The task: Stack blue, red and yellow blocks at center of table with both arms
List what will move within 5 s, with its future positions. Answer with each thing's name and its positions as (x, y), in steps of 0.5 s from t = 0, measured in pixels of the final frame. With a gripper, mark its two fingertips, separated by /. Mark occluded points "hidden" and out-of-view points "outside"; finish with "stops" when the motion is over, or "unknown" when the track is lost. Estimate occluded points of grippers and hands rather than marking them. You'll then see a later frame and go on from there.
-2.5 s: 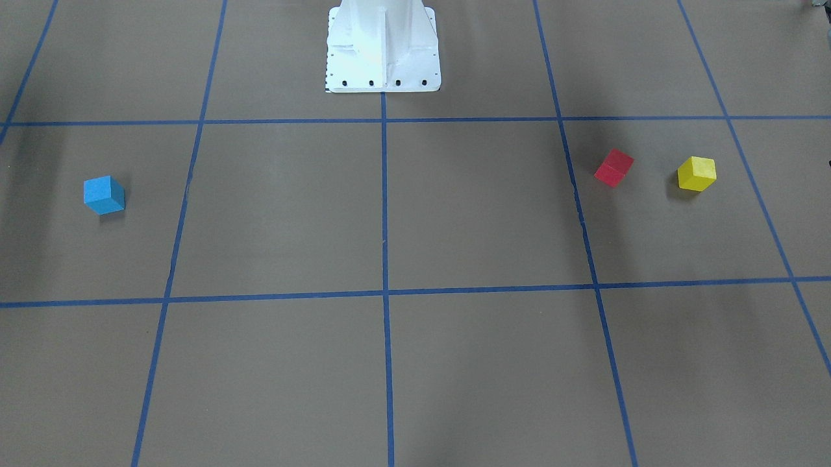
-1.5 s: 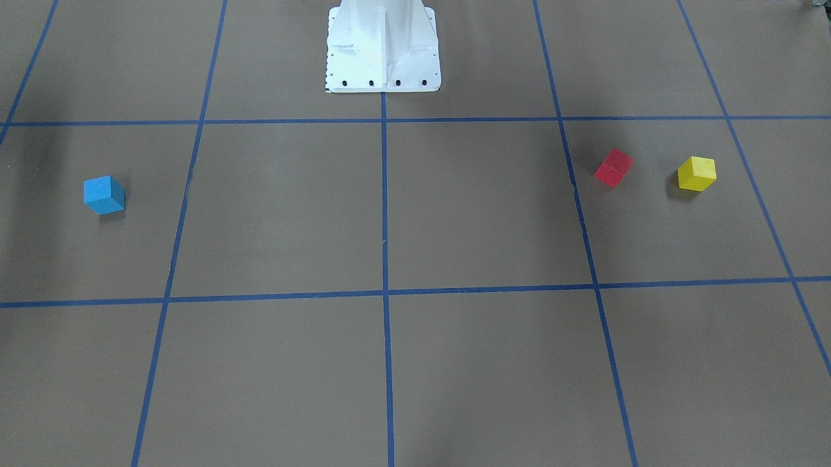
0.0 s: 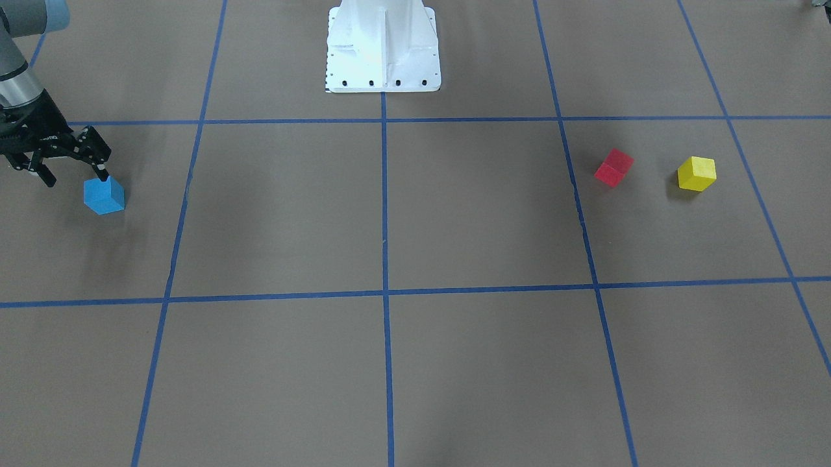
blue block: (104, 195) (104, 195) (111, 196) (204, 213) (297, 231) (365, 239) (380, 228) (388, 221) stops
robot's left gripper: outside outside outside outside outside outside outside outside (788, 228)/(732, 211) (683, 206)/(640, 184) (644, 188)/(607, 166)
robot's right gripper: (100, 190)/(50, 196) (120, 195)/(72, 203) (117, 200)/(90, 205) (173, 233)/(145, 237) (307, 255)/(278, 257) (391, 236)/(365, 236) (407, 221)/(375, 220) (380, 257)/(328, 256) (141, 317)/(68, 327) outside outside

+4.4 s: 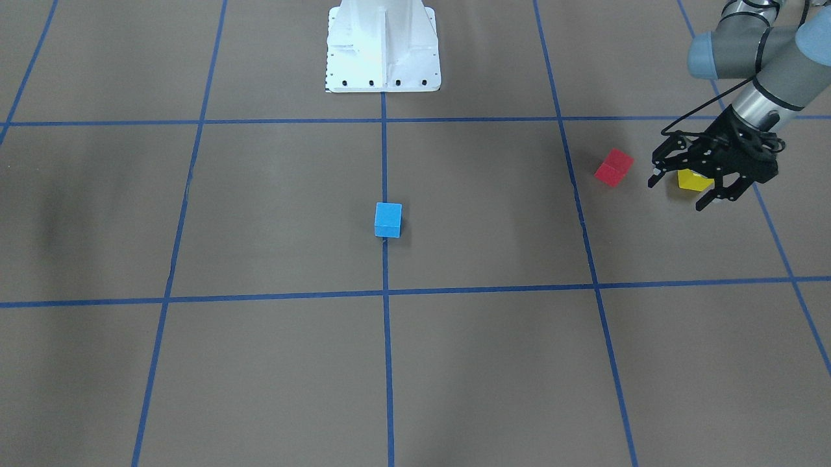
red block: (614, 167) (614, 167) (614, 167) (614, 168) (615, 171) (564, 178) (476, 187) (396, 196) (377, 208) (383, 210) (388, 211)
robot's left gripper: (696, 210)/(651, 189) (647, 191)/(608, 169) (636, 178)/(600, 156) (624, 176)/(599, 160) (628, 172)/(606, 159) (595, 194)/(567, 184) (475, 194)/(444, 191) (398, 198)/(368, 199) (391, 213)/(362, 210) (402, 218)/(374, 214) (400, 217)/(372, 213)

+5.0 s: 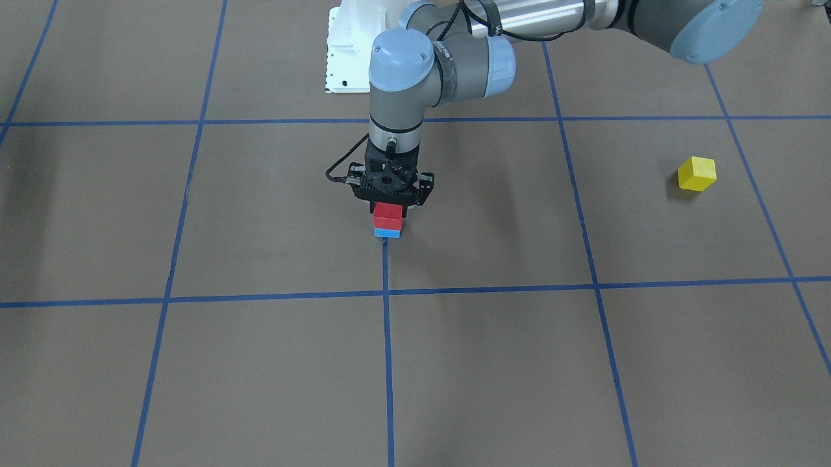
robot's left gripper: (400, 217)/(372, 213) (400, 216)/(372, 212) (399, 214)/(371, 210) (397, 213)/(370, 208) (397, 212)/(369, 208) (401, 213)/(369, 207) (438, 194)/(388, 182) (609, 184)/(558, 168) (768, 162)/(717, 154) (776, 156)/(731, 151) (744, 157)/(702, 153)

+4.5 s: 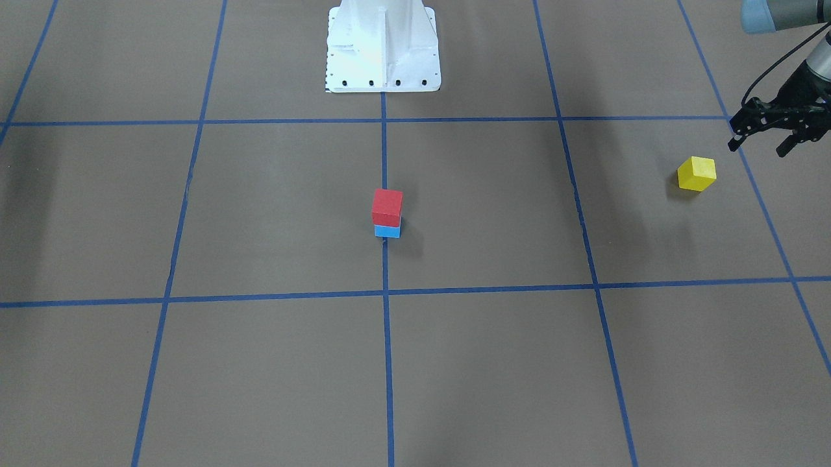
yellow block: (696, 174) (696, 174) (696, 174) (696, 174) (696, 174) (693, 174) (630, 184) (567, 194) (503, 204) (447, 195) (394, 187)
robot's left gripper: (774, 156)/(730, 150) (741, 157)/(699, 154) (724, 165)/(684, 160) (710, 170)/(675, 162) (708, 174)/(673, 165) (695, 175)/(673, 168) (670, 199)/(647, 191) (614, 224)/(587, 216) (519, 205)/(488, 199) (433, 182)/(402, 178) (409, 188)/(380, 184)

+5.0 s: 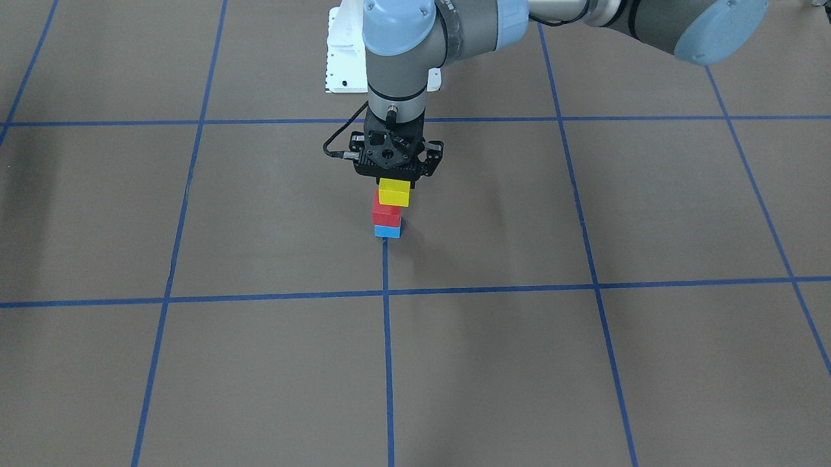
robot's left gripper: (409, 187)/(380, 183) (404, 192)/(375, 187) (401, 196)/(373, 191) (398, 194)/(370, 189) (399, 194)/(371, 189) (400, 194)/(370, 189) (409, 193)/(359, 184) (506, 193)/(450, 182) (785, 202)/(717, 185) outside outside

